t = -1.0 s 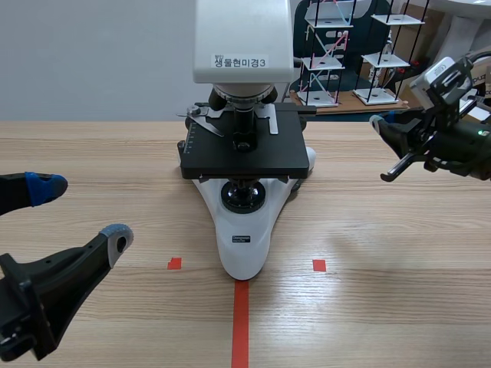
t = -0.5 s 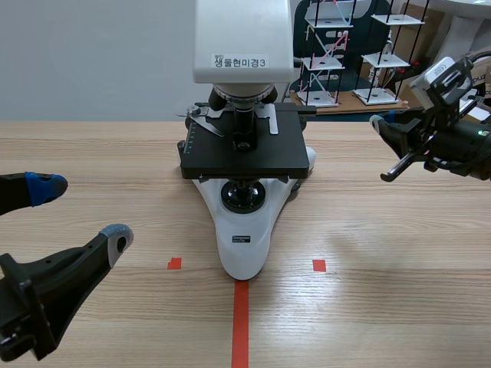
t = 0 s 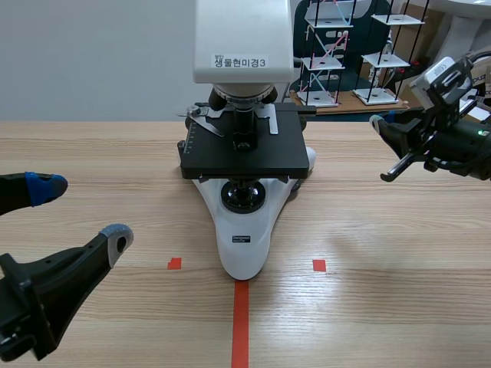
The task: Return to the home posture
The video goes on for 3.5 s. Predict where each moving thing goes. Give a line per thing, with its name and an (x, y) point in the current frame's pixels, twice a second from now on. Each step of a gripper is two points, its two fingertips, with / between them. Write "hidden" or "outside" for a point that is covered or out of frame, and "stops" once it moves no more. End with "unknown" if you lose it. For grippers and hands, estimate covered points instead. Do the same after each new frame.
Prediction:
right gripper: (377, 118)/(373, 118) (382, 133)/(363, 148) (405, 128)/(349, 163) (407, 169)/(338, 217) (398, 169)/(325, 226) (394, 162)/(320, 223) stops

